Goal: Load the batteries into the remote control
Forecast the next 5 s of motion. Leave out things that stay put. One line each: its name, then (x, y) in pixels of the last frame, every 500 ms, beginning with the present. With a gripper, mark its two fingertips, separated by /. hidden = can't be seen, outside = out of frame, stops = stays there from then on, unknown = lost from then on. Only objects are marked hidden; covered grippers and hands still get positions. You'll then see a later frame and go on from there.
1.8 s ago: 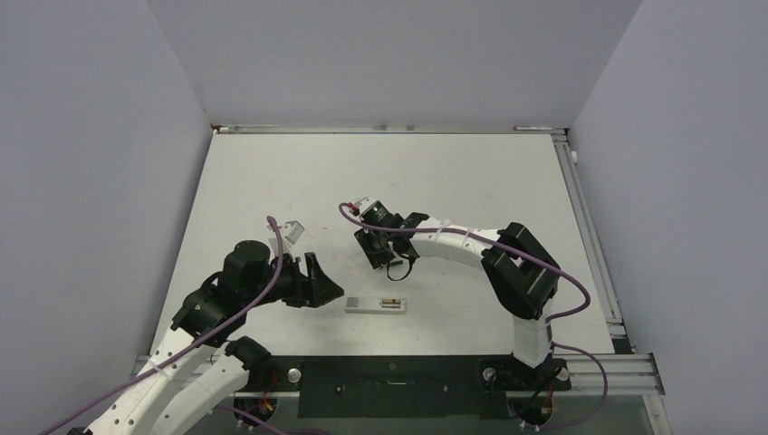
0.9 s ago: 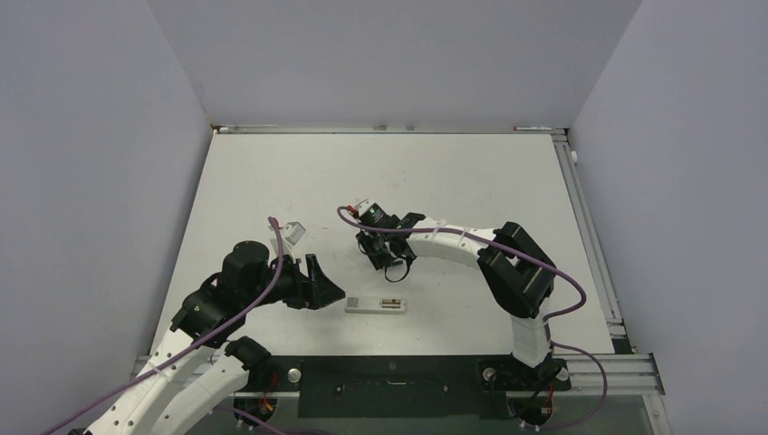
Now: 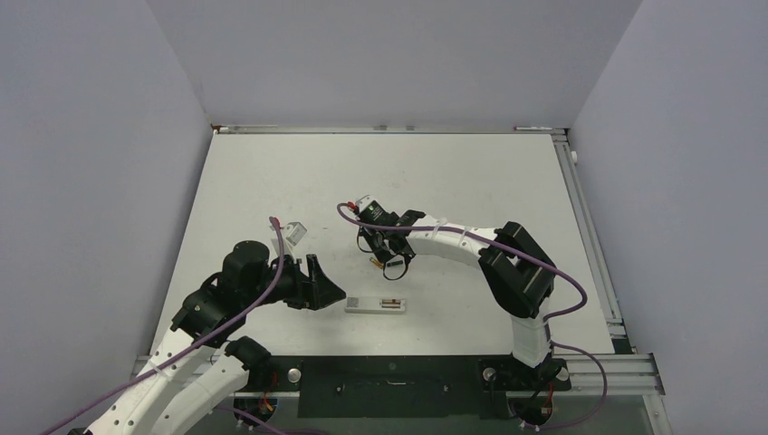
orange battery: (377, 263) (377, 263) (377, 263) hidden hidden hidden hidden hidden hidden (350, 253) (346, 247)
robot's right gripper: (381, 255)/(382, 255) (382, 261)/(383, 260) (380, 263)/(381, 262) (380, 269)/(381, 268) (375, 274)/(375, 273) (369, 276)/(370, 275) (362, 273)/(363, 273) (356, 269)/(357, 269) (351, 264)/(352, 263) (355, 253)/(361, 250) (331, 226)/(341, 222)

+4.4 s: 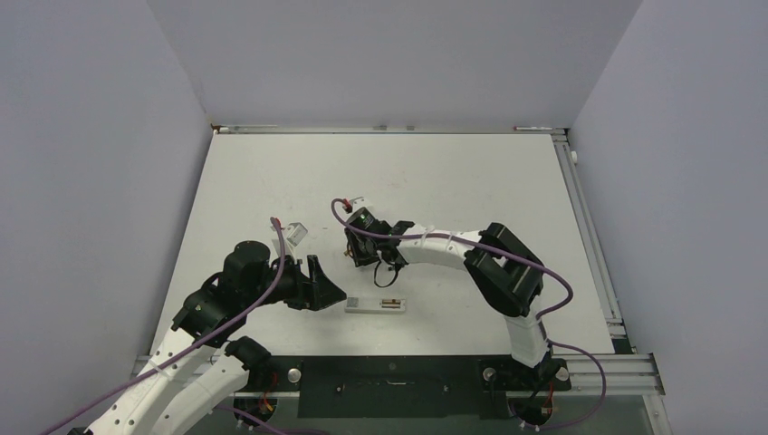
robot's right gripper: (355, 258)/(360, 256) (336, 227)/(346, 223) (335, 237)/(344, 232) (334, 242)/(342, 238) (334, 250)/(341, 245) (333, 254)/(340, 248) (336, 254)/(341, 249) (335, 253)/(339, 249) (335, 253)/(336, 251) (343, 257)/(344, 256) (361, 262)/(362, 260)

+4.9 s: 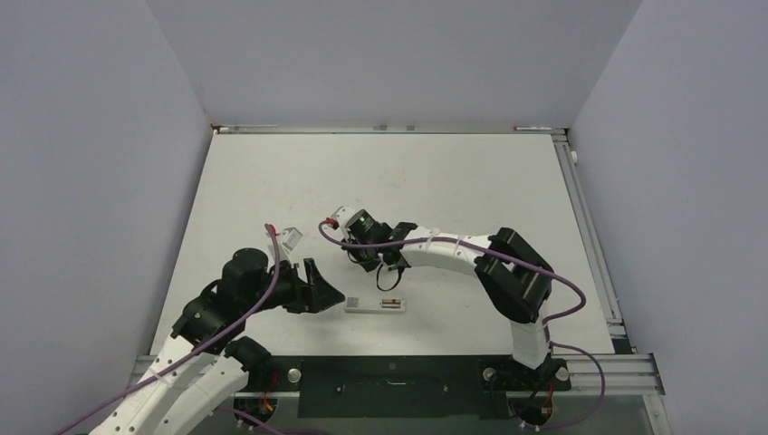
robot's left gripper: (326, 295)/(343, 296) (330, 299)/(348, 297) (334, 302)/(351, 298) (336, 306)/(353, 302) (338, 309)/(353, 305) stops
robot's right gripper: (360, 262)/(361, 261) (380, 263)/(381, 262) (400, 280)/(401, 278) (404, 295)/(405, 294) (406, 304)/(407, 302) (401, 304)/(401, 303) (398, 304)/(398, 303) (395, 305)/(395, 303) (395, 307)/(396, 304) (395, 307)/(396, 302) (390, 300)/(391, 295)

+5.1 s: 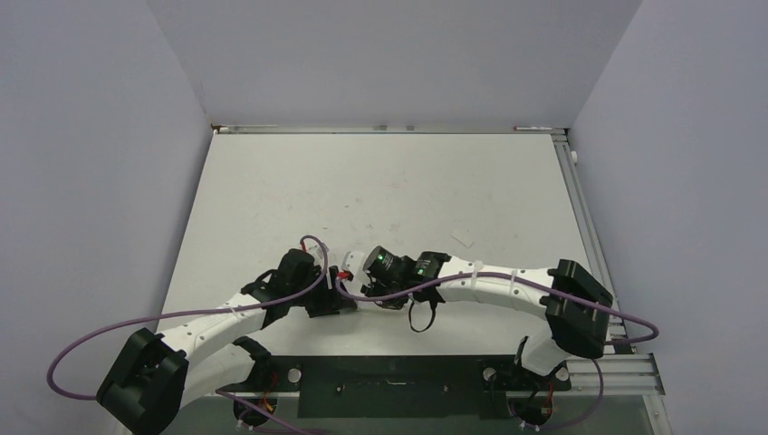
robot's right gripper: (389, 296)/(391, 290) (405, 287)/(409, 282) (412, 287)/(417, 284) (407, 285)/(413, 284) (403, 294)/(408, 293) (401, 301)/(406, 301) (400, 303)/(403, 303) stops

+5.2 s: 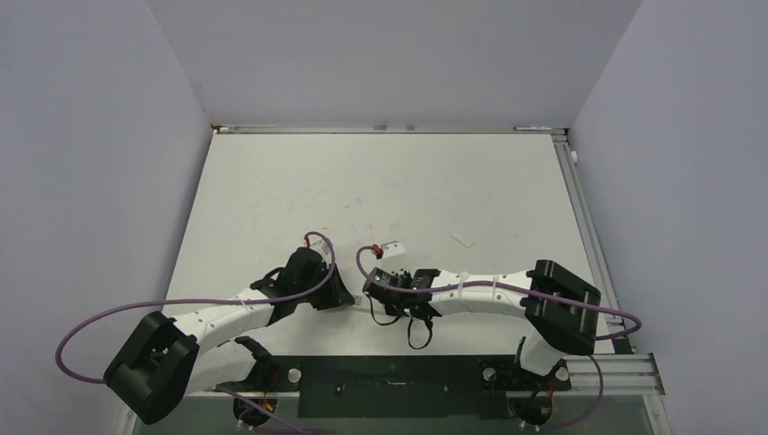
robot's left gripper: (350, 302)/(354, 301) (350, 309)/(355, 308) (347, 310)/(356, 308) (353, 319)/(364, 315) (353, 322)/(364, 318) (351, 323)/(364, 319) (350, 324)/(363, 320) (351, 327)/(363, 323) stops
robot's right gripper: (393, 302)/(394, 302) (397, 297)/(398, 297) (402, 283)/(403, 283) (407, 267)/(410, 266) (394, 270)/(408, 270) (392, 265)/(407, 269) (392, 264)/(405, 269) (389, 260)/(400, 265) (386, 256)/(395, 260) (384, 252)/(391, 254) (385, 251)/(390, 252)

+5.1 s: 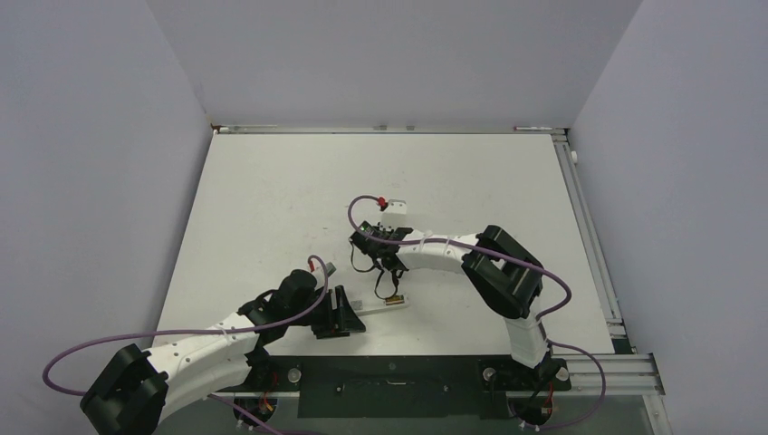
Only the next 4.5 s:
orange battery: (394, 300) (394, 301) (394, 301) (395, 302) (389, 311) (379, 310) (374, 302) stops
dark battery: hidden hidden hidden (395, 300) (391, 309) (381, 310) (374, 304) stops
robot's left gripper: (351, 333)/(364, 329) (352, 333)/(365, 329) (356, 329)/(369, 324) (358, 316)/(372, 310) (369, 301)/(383, 296) (387, 287)/(399, 284) (404, 287)/(416, 286) (403, 291)/(416, 290) (386, 281)/(400, 280) (357, 275)/(372, 273)
robot's right gripper: (387, 253)/(389, 253) (389, 258)/(390, 258) (403, 272)/(404, 272) (416, 273)/(418, 273) (420, 278)/(422, 278) (422, 284)/(423, 284) (419, 289)/(420, 289) (418, 290)/(419, 290) (421, 286)/(422, 286) (412, 285)/(413, 285)

